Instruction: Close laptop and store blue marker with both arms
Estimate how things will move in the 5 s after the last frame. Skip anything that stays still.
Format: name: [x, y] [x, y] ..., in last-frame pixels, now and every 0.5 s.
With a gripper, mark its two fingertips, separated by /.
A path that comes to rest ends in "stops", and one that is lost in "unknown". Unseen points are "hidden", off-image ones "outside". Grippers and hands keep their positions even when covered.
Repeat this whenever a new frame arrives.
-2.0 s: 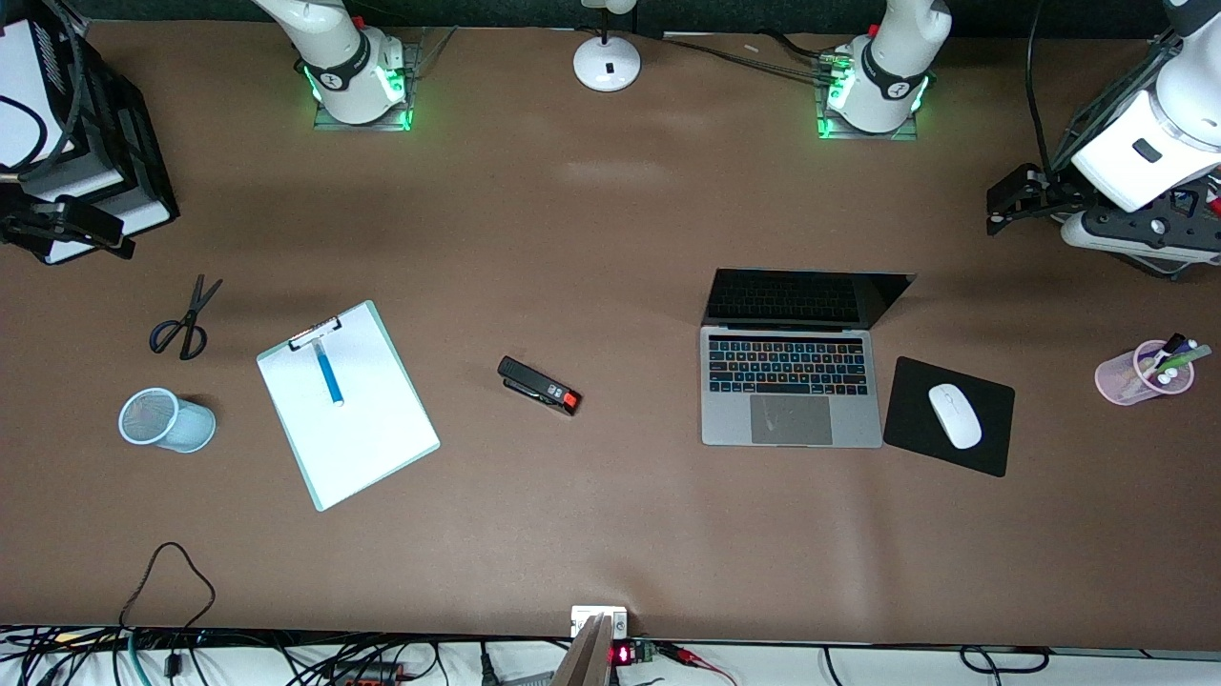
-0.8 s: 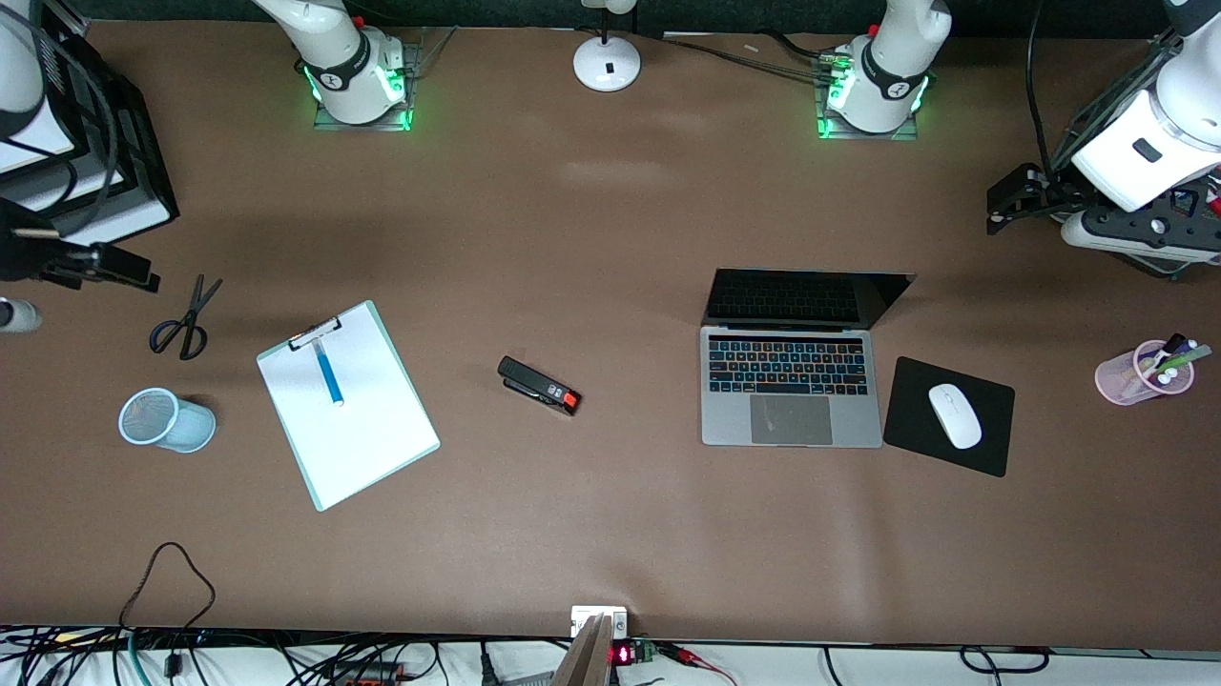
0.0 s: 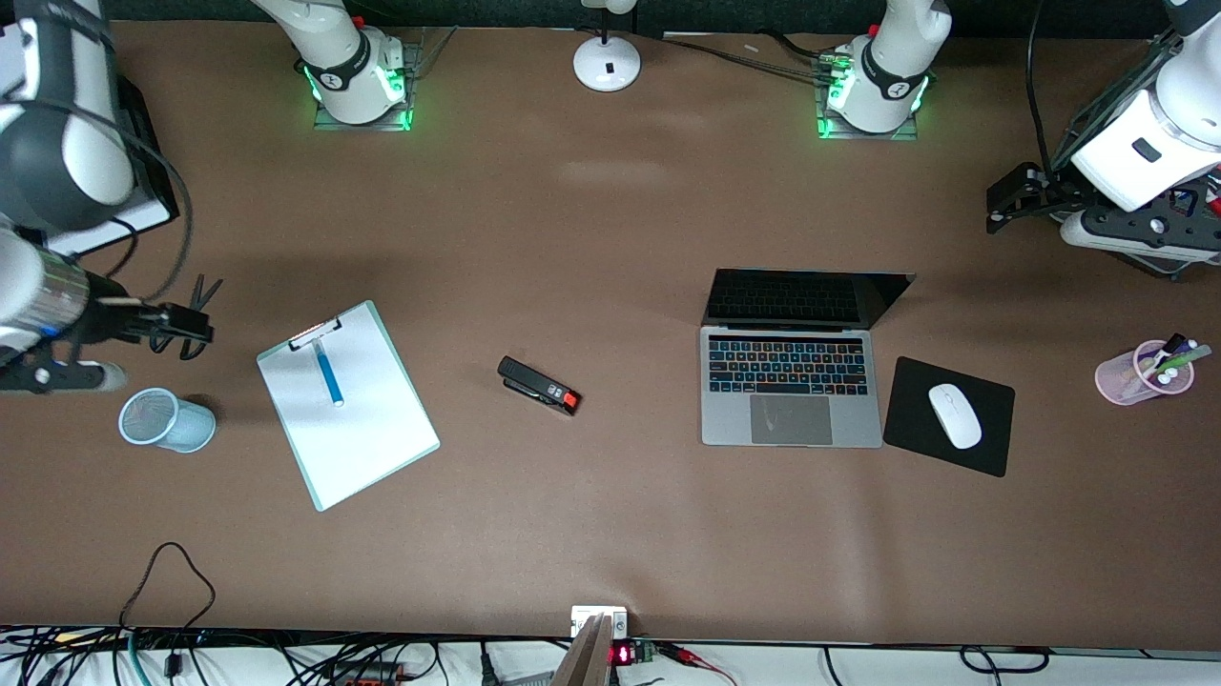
robot's right gripper: [143, 338]/[208, 337] [212, 373]/[273, 367] [245, 408]/[302, 395] [271, 419]/[321, 397] [287, 417]/[333, 394] [303, 412]/[340, 392] [308, 409]/[341, 391] [313, 405]/[343, 389] stops

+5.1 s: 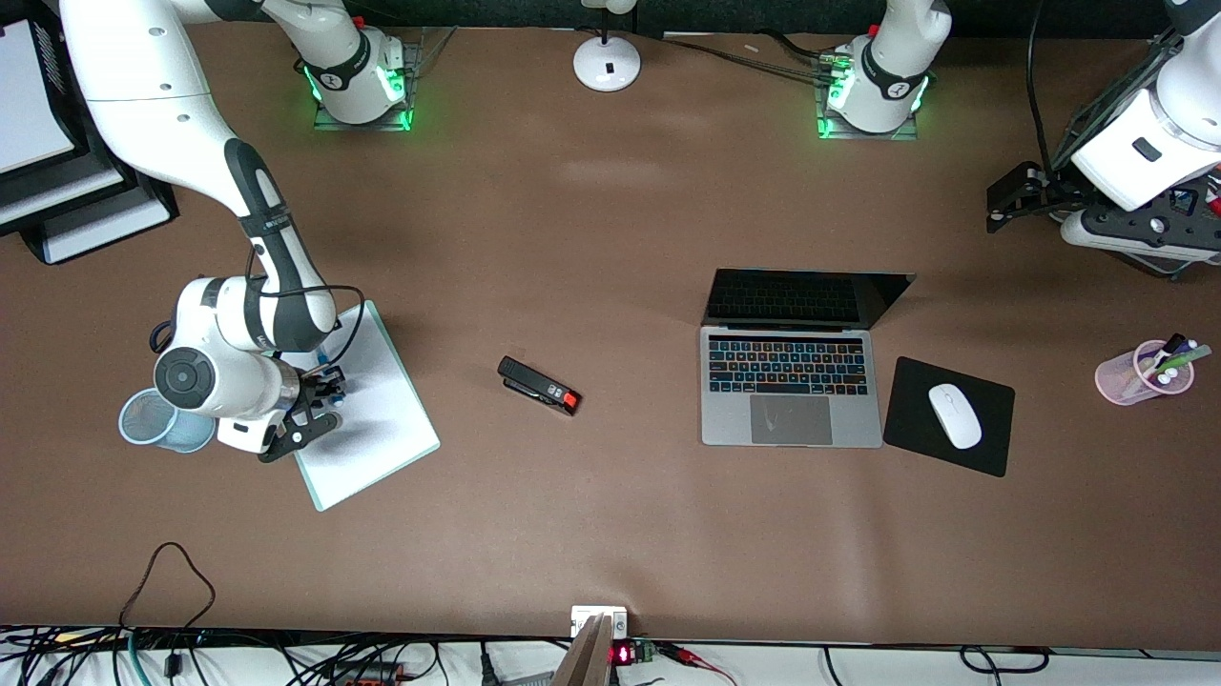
blue marker: [328, 373] [328, 373] [326, 374] [296, 386] [267, 398] [215, 391] [149, 406] [123, 399] [103, 389] [84, 379] [119, 381]
robot's right gripper: [318, 403]/[338, 392] [321, 401]/[336, 393] [325, 399]/[333, 395] [307, 421]/[316, 417] [265, 426]/[275, 422] [218, 419]/[230, 412] [158, 419]/[171, 410] [67, 410]/[79, 399] [21, 388]/[31, 376] [63, 378]/[70, 367] [117, 380]/[121, 369]

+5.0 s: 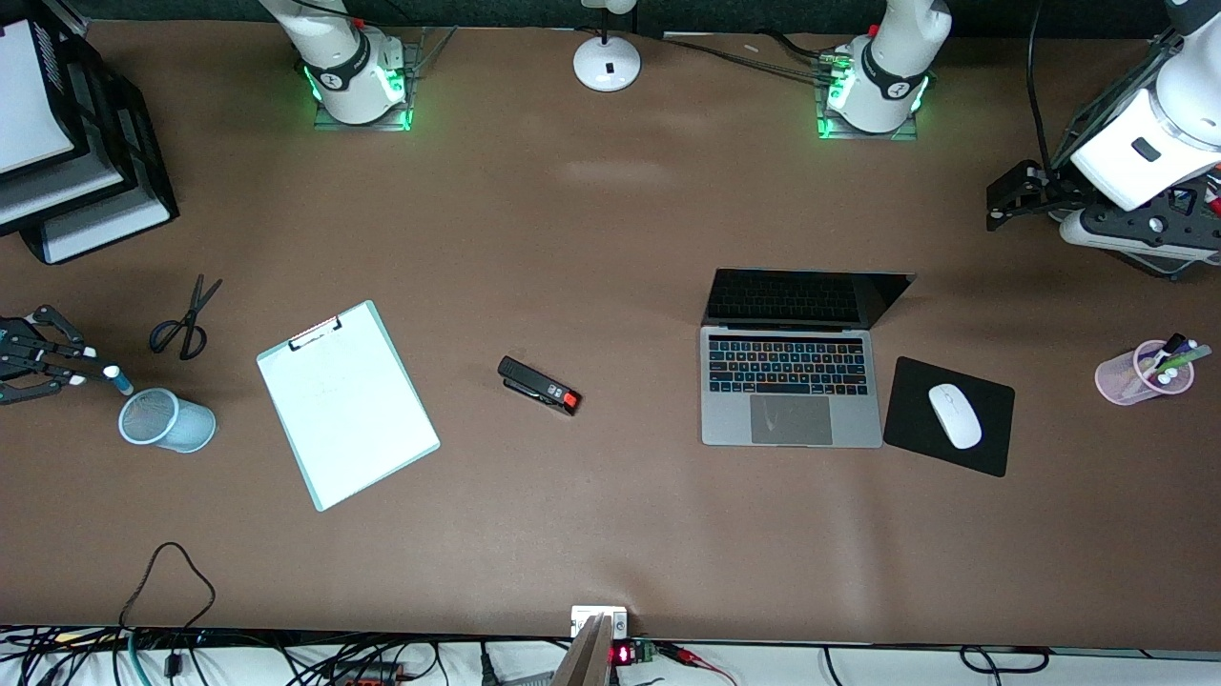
blue marker: [118, 381] [139, 387] [141, 393] [138, 398] [146, 401] [159, 402] [154, 404] [136, 408] [143, 410] [151, 413] [163, 416]
robot's right gripper: [116, 380]/[121, 369] [140, 382]/[144, 372] [140, 388]/[143, 378] [138, 393]/[141, 384] [153, 397]/[156, 388] [160, 397]/[163, 388] [155, 400]/[158, 390] [137, 403]/[140, 394] [143, 405]/[147, 396] [152, 408]/[156, 399] [164, 408]/[167, 399]

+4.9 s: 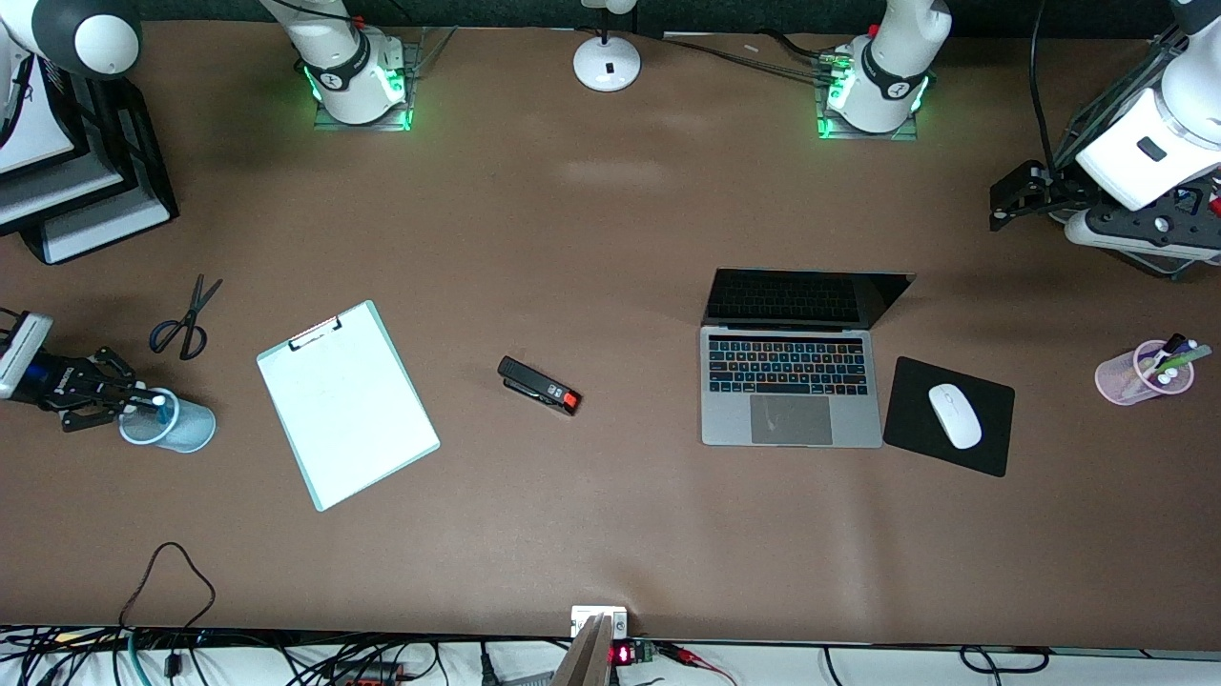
robot's right gripper: [163, 408]/[166, 400] [139, 421]/[155, 384] [81, 418]/[106, 358] [62, 391]/[93, 327] [90, 365]/[125, 306] [134, 334]/[179, 290] [165, 313]/[218, 287] [153, 285]/[223, 278] [0, 248]/[83, 257] [18, 238]/[98, 245] [13, 217]/[93, 224]

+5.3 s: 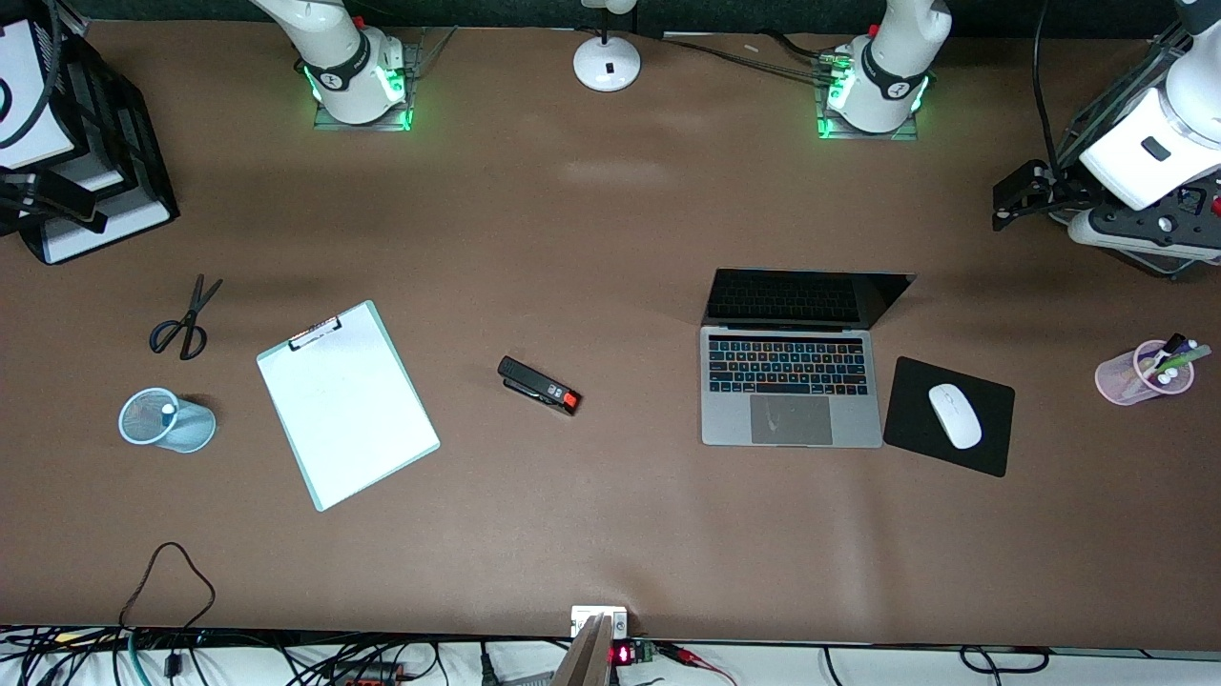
robot's left gripper: [990, 226]/[1066, 236] [990, 225]/[1066, 235] [990, 225]/[1066, 235] [991, 225]/[1066, 235] [990, 226]/[1065, 237] [989, 222]/[1064, 232] [956, 196]/[1017, 208] [877, 238]/[910, 245] [837, 239]/[839, 239] [813, 268]/[814, 268] [817, 294]/[818, 294]

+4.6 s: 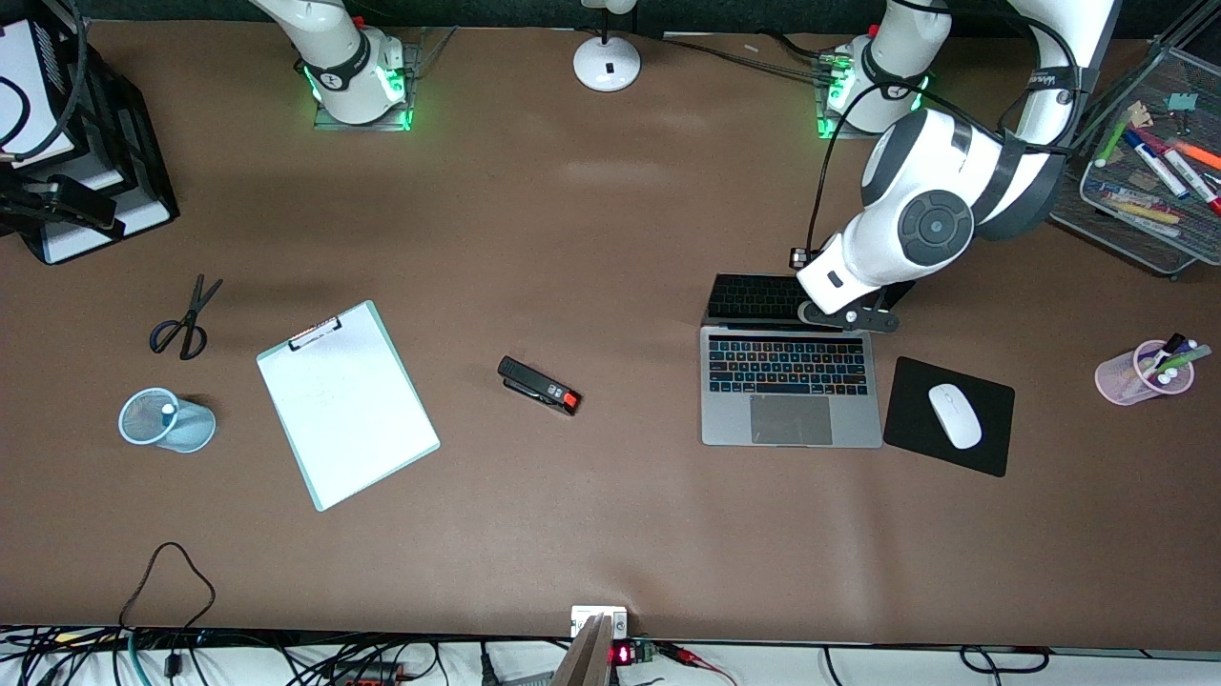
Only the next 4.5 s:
silver laptop: [796, 360] [793, 377] [793, 385] stops
robot's left gripper: [811, 270]/[811, 270] [816, 302]/[817, 302] [809, 342]/[810, 342] [800, 379]/[800, 379] [795, 397]/[796, 397] [795, 402]/[796, 402] [814, 376]/[824, 378] [844, 306]/[901, 312] [922, 246]/[998, 248] [1010, 241]/[1085, 244]

